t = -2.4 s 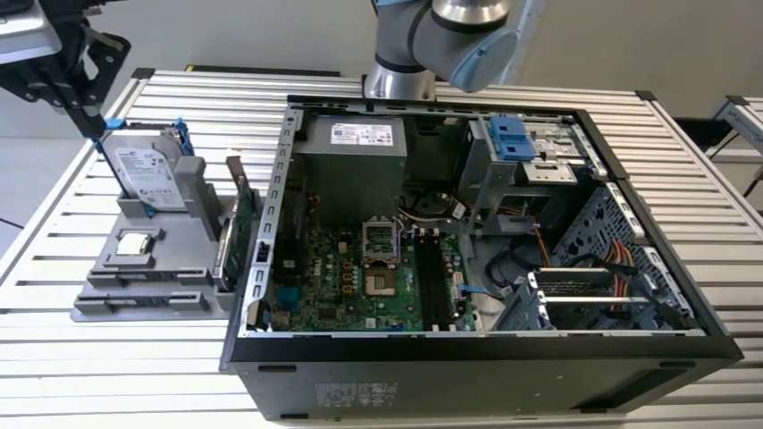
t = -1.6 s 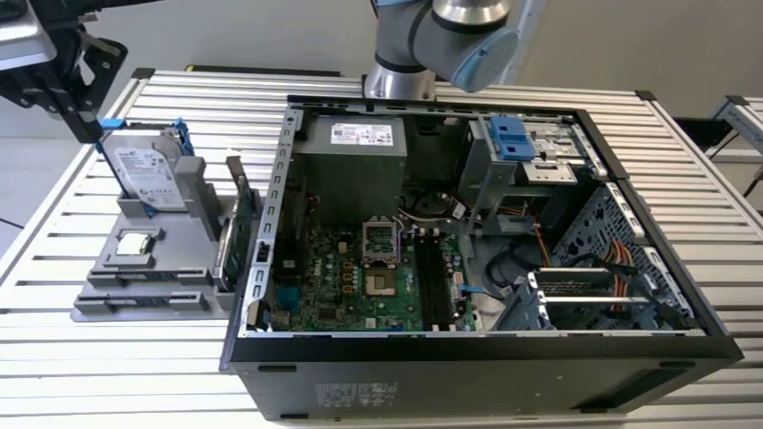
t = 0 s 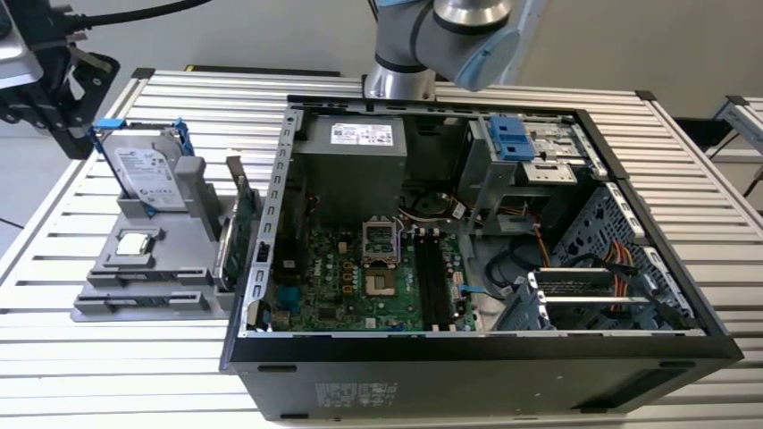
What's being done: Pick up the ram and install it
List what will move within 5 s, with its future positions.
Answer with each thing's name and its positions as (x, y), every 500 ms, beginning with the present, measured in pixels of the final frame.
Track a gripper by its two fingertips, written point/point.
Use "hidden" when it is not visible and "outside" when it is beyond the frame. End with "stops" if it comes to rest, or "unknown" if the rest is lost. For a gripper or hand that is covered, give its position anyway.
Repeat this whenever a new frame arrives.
gripper: (83, 153)/(83, 153) (79, 160)/(79, 160) (74, 167)/(74, 167) (70, 173)/(70, 173) (67, 178)/(67, 178) (64, 182)/(64, 182) stops

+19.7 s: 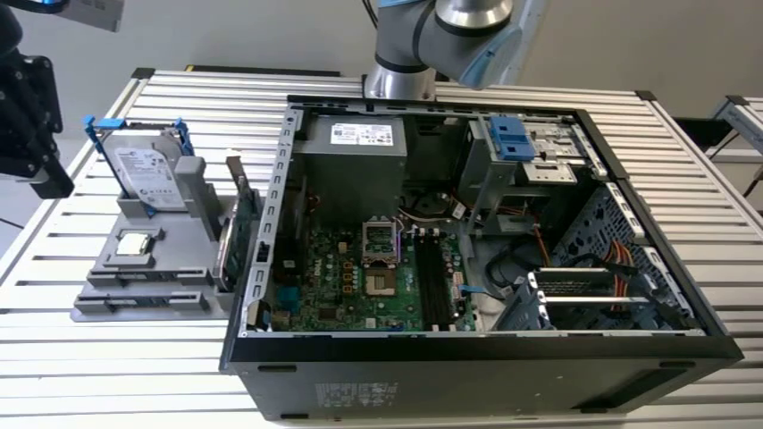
gripper: (59, 193)/(59, 193) (60, 192)/(60, 192) (62, 189)/(62, 189) (64, 186)/(64, 186) (65, 185)/(65, 185) (65, 184)/(65, 184) (65, 184)/(65, 184) (65, 184)/(65, 184) (65, 184)/(65, 184) (77, 141)/(33, 211) (77, 141)/(33, 211)

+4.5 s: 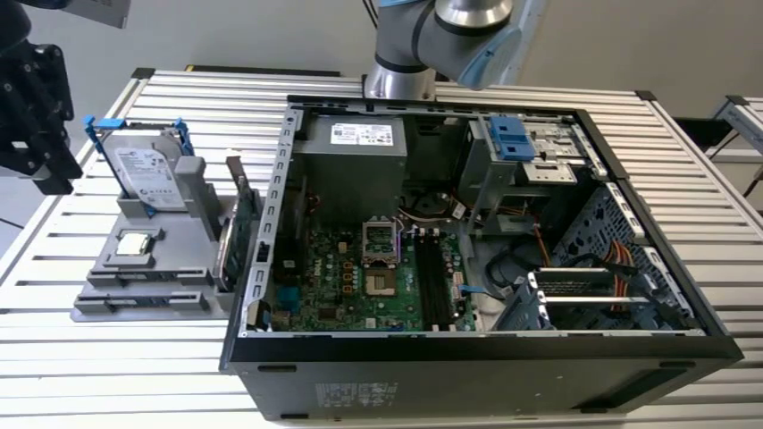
gripper: (77, 141)/(33, 211) (77, 141)/(33, 211) (78, 141)/(34, 211) (80, 144)/(37, 214) (82, 148)/(40, 218) (85, 152)/(43, 222) (88, 156)/(47, 226) (90, 158)/(49, 228) stops

